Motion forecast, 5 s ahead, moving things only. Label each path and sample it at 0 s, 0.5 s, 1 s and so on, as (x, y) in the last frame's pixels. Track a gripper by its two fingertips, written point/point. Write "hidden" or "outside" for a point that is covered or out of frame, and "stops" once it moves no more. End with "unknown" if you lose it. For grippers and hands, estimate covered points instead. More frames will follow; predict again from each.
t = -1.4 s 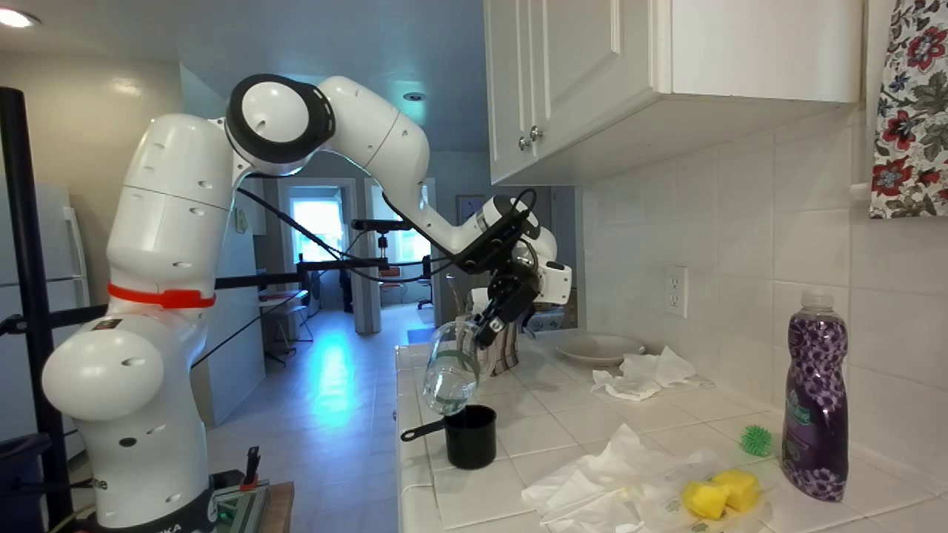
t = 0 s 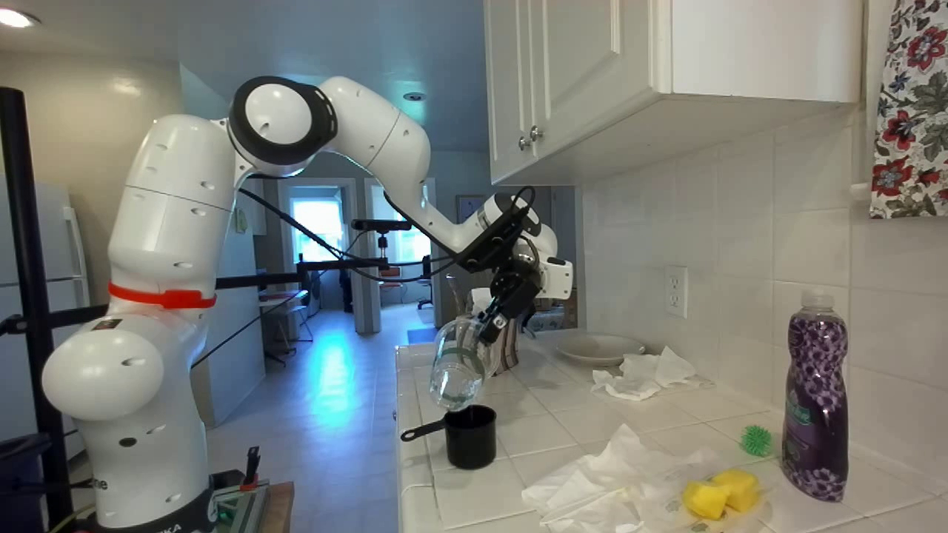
clear plastic cup: (458, 364) (458, 366) (458, 367) (458, 367) (458, 367) (461, 366) (466, 365) (474, 364) (498, 363) (522, 362) (542, 363)
gripper: (489, 337)/(487, 339) (489, 339)/(487, 341) (489, 339)/(487, 341) (489, 339)/(487, 341) (489, 339)/(487, 341) (489, 339)/(487, 341) (489, 338)/(487, 340) (504, 334)/(501, 336) (527, 330)/(524, 332) (542, 328)/(540, 330) (561, 332)/(558, 334)

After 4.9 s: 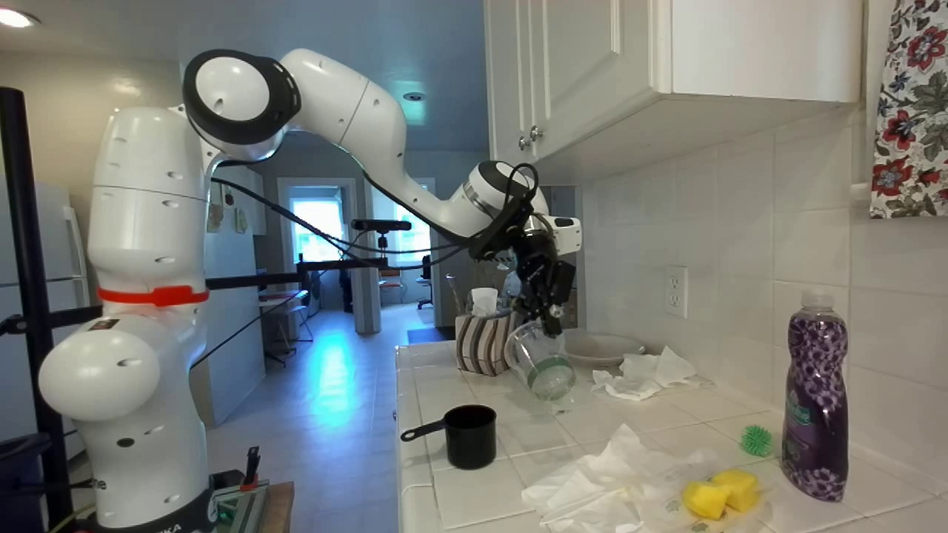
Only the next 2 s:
clear plastic cup: (539, 361) (550, 368) (555, 369) (565, 367) (554, 367)
gripper: (557, 331)/(555, 333) (566, 335)/(564, 337) (568, 335)/(565, 337) (579, 335)/(577, 336) (568, 337)/(565, 338)

